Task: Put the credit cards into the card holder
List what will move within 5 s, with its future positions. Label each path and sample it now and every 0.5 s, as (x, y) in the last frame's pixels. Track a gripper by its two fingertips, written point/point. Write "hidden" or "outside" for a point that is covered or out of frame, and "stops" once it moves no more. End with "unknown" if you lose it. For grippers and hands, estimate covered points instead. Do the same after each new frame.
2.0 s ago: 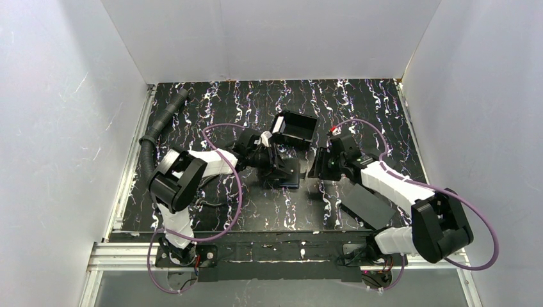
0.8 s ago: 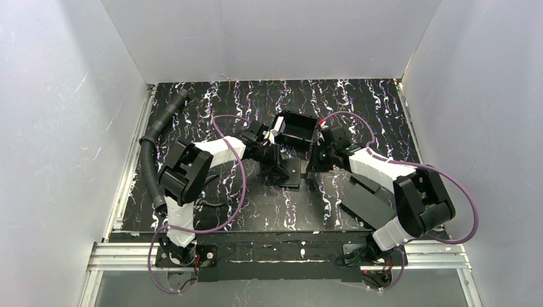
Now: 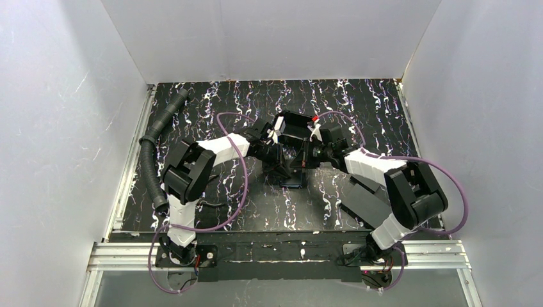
robot's left gripper: (288, 177)/(290, 176) (285, 177)/(294, 175) (285, 180)/(293, 178) (281, 181)/(289, 180) (274, 180)/(284, 180) (291, 171)/(292, 171) (292, 177)/(292, 177) (294, 179)/(294, 179) (293, 179)/(293, 179) (293, 179)/(293, 179) (284, 175)/(284, 175)
robot's right gripper: (291, 165)/(291, 165) (303, 166)/(307, 165) (306, 173)/(312, 173) (308, 172)/(308, 172) (306, 172)/(306, 172) (304, 171)/(304, 171) (303, 170)/(303, 170) (301, 171)/(301, 171) (295, 171)/(295, 171) (292, 172)/(292, 172) (290, 172)/(290, 172)

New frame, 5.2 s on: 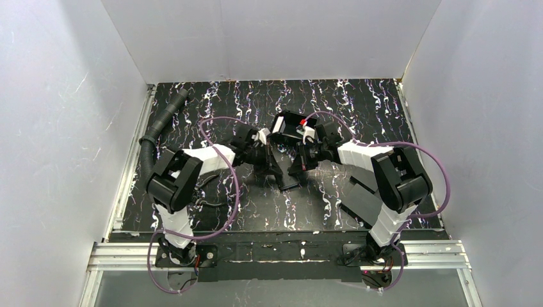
robot's right gripper: (290, 172)/(290, 172) (289, 173)/(289, 173) (290, 173)/(290, 173) (289, 173)/(289, 173) (288, 177)/(288, 177) (286, 176)/(286, 176) (282, 173)/(286, 172) (285, 158)/(296, 155) (296, 167)/(304, 165) stops

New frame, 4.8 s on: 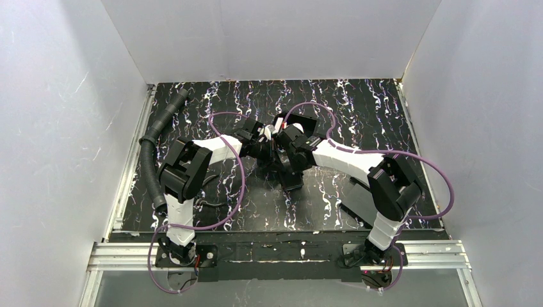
robot's right gripper: (298, 169)/(302, 168) (299, 170)/(299, 170) (300, 170)/(300, 170) (298, 169)/(298, 169) (294, 172)/(294, 172) (294, 172)/(294, 172) (294, 173)/(294, 173) (293, 175)/(293, 175) (293, 176)/(293, 176) (292, 176)/(292, 176) (288, 181)/(288, 181)

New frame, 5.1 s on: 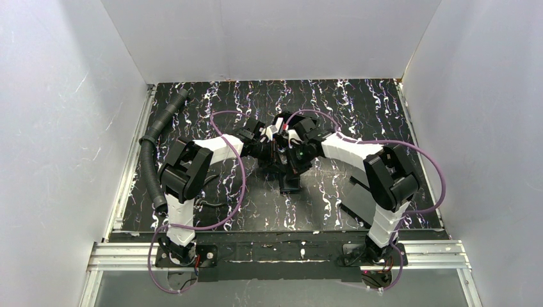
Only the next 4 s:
black leather card holder: (290, 177) (290, 177) (291, 178) (287, 182) (288, 187) (290, 189) (304, 202) (309, 206) (310, 206)
robot's left gripper: (286, 172)/(286, 172) (285, 172)/(286, 172) (276, 159)/(282, 157) (255, 152)/(270, 151) (252, 162)/(267, 160) (253, 168)/(267, 166) (275, 171)/(283, 170) (299, 199)/(304, 197) (285, 185)/(302, 183)
robot's right gripper: (288, 181)/(288, 181) (280, 180)/(289, 178) (288, 170)/(303, 165) (298, 173)/(312, 173) (287, 177)/(296, 176) (307, 201)/(322, 199) (306, 190)/(316, 194) (309, 190)/(319, 195) (318, 165)/(341, 170)

